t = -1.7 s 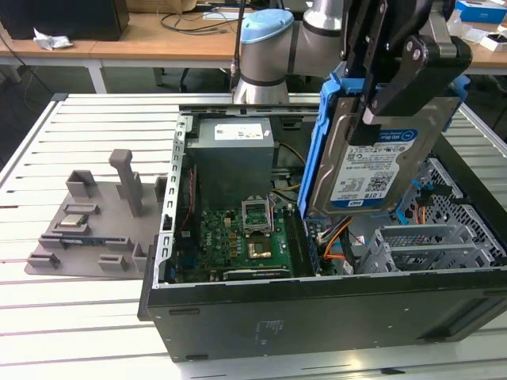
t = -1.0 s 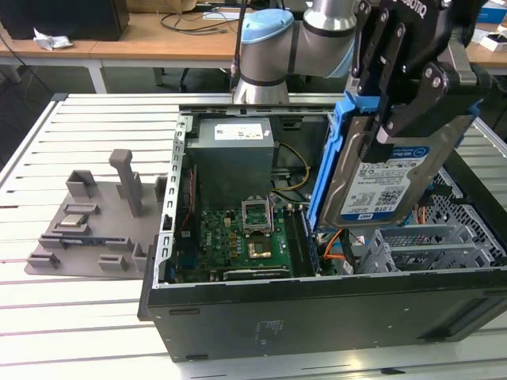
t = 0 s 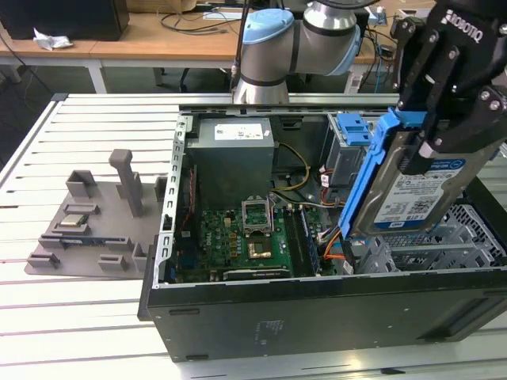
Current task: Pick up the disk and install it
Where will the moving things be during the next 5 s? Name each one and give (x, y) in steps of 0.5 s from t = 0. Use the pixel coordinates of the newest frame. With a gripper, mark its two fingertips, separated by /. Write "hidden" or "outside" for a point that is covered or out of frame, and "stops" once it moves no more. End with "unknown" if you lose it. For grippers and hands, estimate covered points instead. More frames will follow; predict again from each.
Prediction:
hard disk in blue caddy: (421, 176) (439, 178) (451, 180) (455, 181) (459, 182) (463, 183) (462, 184) (461, 186) (459, 187) (455, 192) (451, 197)
gripper: (401, 148)/(414, 168) (422, 152)/(435, 172) (440, 154)/(455, 173) (451, 154)/(466, 174) (451, 154)/(467, 174) (451, 154)/(467, 174) (451, 156)/(466, 175) (449, 159)/(464, 178) (448, 160)/(462, 180) (444, 165)/(457, 184) (439, 173)/(451, 192)

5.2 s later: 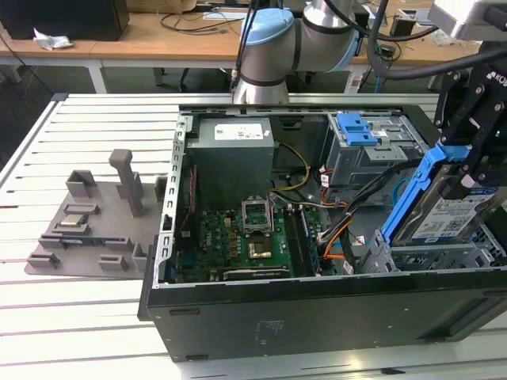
hard disk in blue caddy: (449, 199) (445, 205) (440, 210) (436, 215) (434, 217) (430, 224) (425, 232) (419, 240) (414, 248) stops
gripper: (437, 175)/(450, 194) (433, 182)/(445, 201) (429, 187)/(441, 206) (425, 194)/(436, 212) (424, 195)/(435, 214) (423, 192)/(437, 216) (425, 197)/(434, 212) (429, 204)/(430, 204) (429, 204)/(430, 204) (439, 203)/(439, 203) (457, 195)/(457, 195)

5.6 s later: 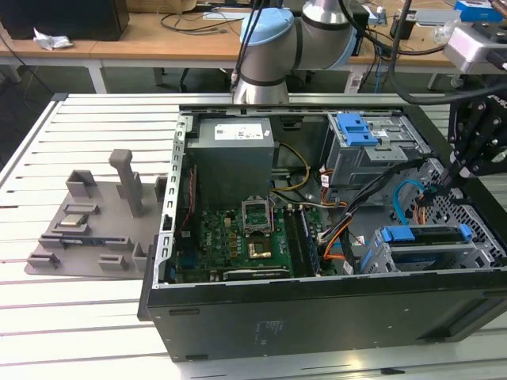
gripper: (448, 181)/(448, 181) (441, 181)/(442, 181) (437, 175)/(447, 189) (440, 176)/(449, 190) (440, 181)/(450, 196) (436, 178)/(446, 192) (437, 182)/(447, 196) (438, 185)/(448, 199) (441, 190)/(444, 194) stops

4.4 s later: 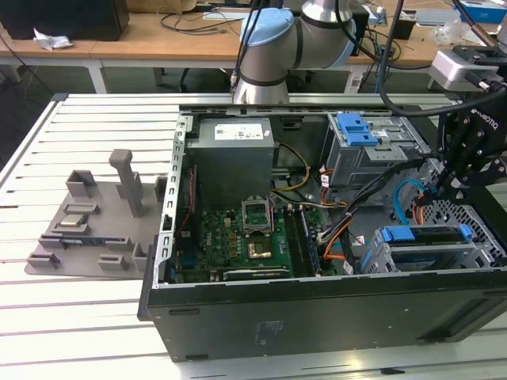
power cable with black connector: (426, 203) (427, 206) (429, 208) (430, 210) (431, 212) (432, 215) stops
gripper: (441, 190)/(444, 194) (441, 190)/(444, 194) (440, 190)/(443, 194) (439, 195)/(442, 199) (447, 210)/(450, 214) (446, 217)/(449, 222) (444, 219)/(447, 223) (443, 220)/(446, 224) (442, 221)/(445, 225) stops

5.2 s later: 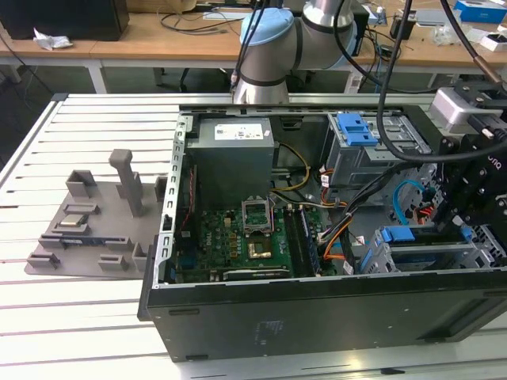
gripper: (440, 220)/(446, 229) (449, 210)/(454, 217) (460, 202)/(461, 202) (463, 198)/(464, 198) (464, 198)/(464, 198) (460, 193)/(468, 203) (450, 186)/(462, 202) (433, 182)/(444, 197) (424, 187)/(434, 202) (422, 190)/(432, 205) (425, 195)/(428, 201)

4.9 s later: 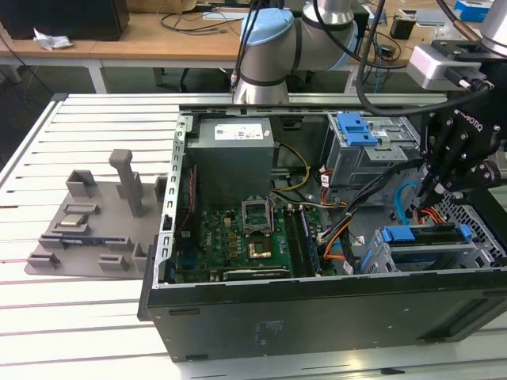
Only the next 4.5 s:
blue SATA data cable: (409, 199) (409, 199) (411, 202) (412, 205) (412, 206) stops
gripper: (424, 194)/(429, 201) (426, 197)/(428, 200) (431, 207)/(434, 211) (431, 212)/(434, 215) (431, 215)/(433, 218) (428, 219)/(431, 223) (427, 221)/(430, 225) (426, 223)/(429, 227) (426, 223)/(429, 227) (428, 214)/(434, 222)

